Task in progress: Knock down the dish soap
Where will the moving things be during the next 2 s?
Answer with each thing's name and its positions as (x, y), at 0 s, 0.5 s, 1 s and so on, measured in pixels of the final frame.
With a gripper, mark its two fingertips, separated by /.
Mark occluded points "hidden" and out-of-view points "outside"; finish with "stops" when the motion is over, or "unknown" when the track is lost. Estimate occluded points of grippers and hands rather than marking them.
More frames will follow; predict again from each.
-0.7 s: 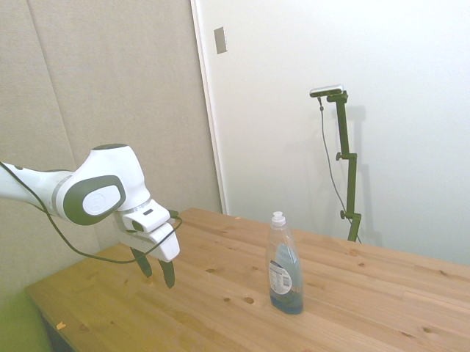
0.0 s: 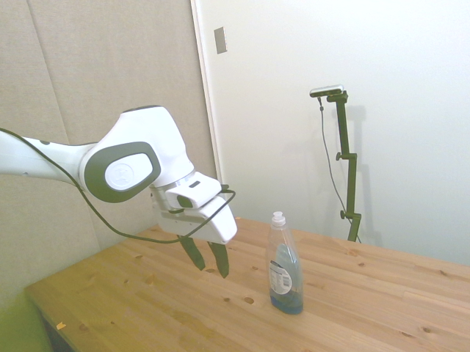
blue dish soap bottle: (284, 268) (284, 268) (285, 268) (298, 266) (311, 264)
robot gripper: (202, 270)/(225, 278) (245, 276)/(257, 281) (262, 268)/(266, 270) (285, 254)/(287, 254) (305, 247)/(307, 247)

